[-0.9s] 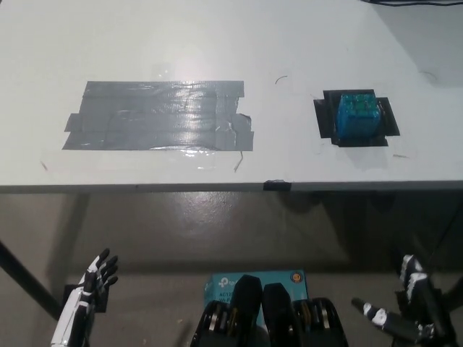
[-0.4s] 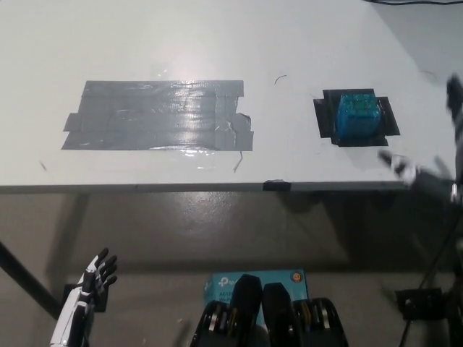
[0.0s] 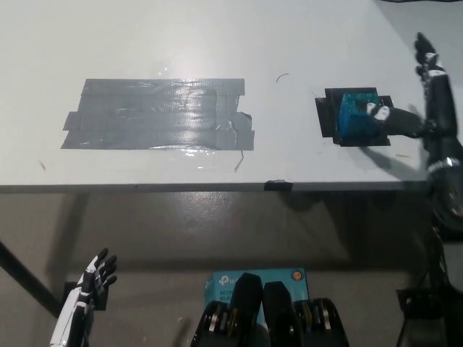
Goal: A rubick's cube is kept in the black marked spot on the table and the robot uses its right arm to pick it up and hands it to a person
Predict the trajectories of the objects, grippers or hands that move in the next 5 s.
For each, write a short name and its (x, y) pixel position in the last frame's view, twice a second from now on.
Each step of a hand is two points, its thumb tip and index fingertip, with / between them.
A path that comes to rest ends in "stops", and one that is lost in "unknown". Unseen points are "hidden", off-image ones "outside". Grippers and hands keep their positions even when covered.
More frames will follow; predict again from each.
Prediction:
blue Rubik's cube: (359, 116) (359, 116) (359, 116) (358, 114) (350, 114) (352, 101) (355, 38) (340, 12) (304, 33) (285, 58) (274, 52)
left robot hand: (89, 273)/(106, 249) (89, 272)/(106, 249) (91, 269)/(108, 245) (91, 262)/(108, 238) (90, 254)/(107, 230) (88, 247)/(106, 223) (89, 243)/(107, 219) (90, 239)/(108, 216) (92, 235)/(110, 211) (95, 229)/(113, 206) (98, 222)/(116, 200)
right robot hand: (360, 105)/(420, 33) (335, 131)/(379, 77) (336, 123)/(373, 74) (337, 111)/(366, 75) (329, 114)/(351, 75) (330, 101)/(360, 62) (335, 37)/(371, 20) (319, 10)/(352, 0) (282, 30)/(305, 5) (265, 60)/(286, 22) (270, 78)/(298, 32)
human hand: outside outside outside outside outside (278, 7)/(305, 32) (262, 58)/(289, 100) (257, 71)/(288, 115) (260, 48)/(282, 89) (264, 49)/(270, 86) (256, 44)/(256, 74)

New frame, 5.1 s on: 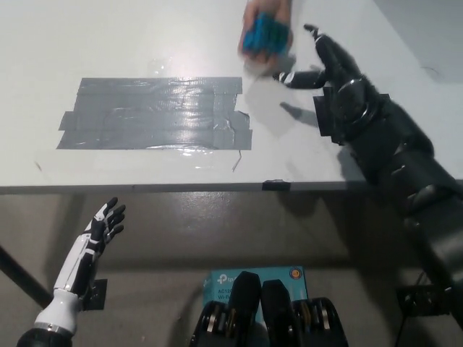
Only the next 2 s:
left robot hand: (98, 220)/(116, 198) (100, 221)/(117, 200) (101, 226)/(119, 206) stops
right robot hand: (273, 76)/(305, 27) (290, 25)/(339, 0) (312, 139)/(349, 67) (347, 212)/(397, 144) (364, 226)/(410, 152)

